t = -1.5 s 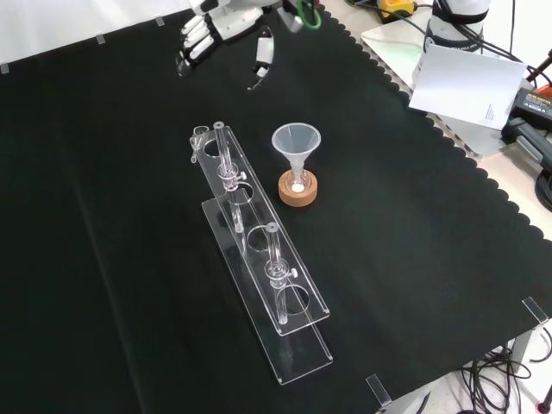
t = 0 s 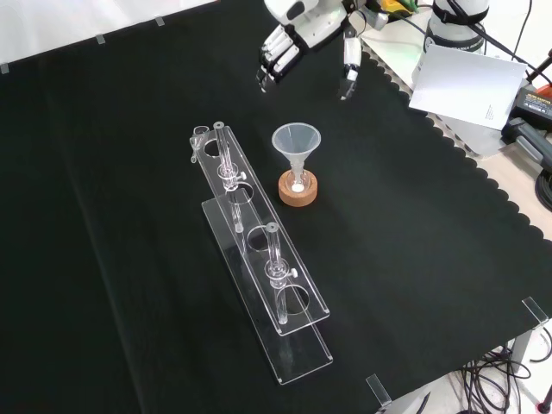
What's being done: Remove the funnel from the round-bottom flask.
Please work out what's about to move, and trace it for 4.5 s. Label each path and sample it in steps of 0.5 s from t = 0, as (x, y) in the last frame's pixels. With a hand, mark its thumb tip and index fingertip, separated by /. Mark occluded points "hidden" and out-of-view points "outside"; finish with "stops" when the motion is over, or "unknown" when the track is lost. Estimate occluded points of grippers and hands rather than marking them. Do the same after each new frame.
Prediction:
translucent plastic funnel: (297, 145) (297, 145) (297, 145) (297, 145) (297, 145) (297, 145) (300, 143) (301, 137) (304, 128) (308, 111)
white five-fingered robot hand: (342, 98)/(264, 91) (346, 118)/(264, 115) (348, 132)/(264, 132) (345, 138)/(263, 140) (341, 145)/(261, 148) (336, 155)/(261, 159) (329, 155)/(266, 158) (324, 152)/(268, 151) (327, 145)/(270, 140) (332, 129)/(273, 122)

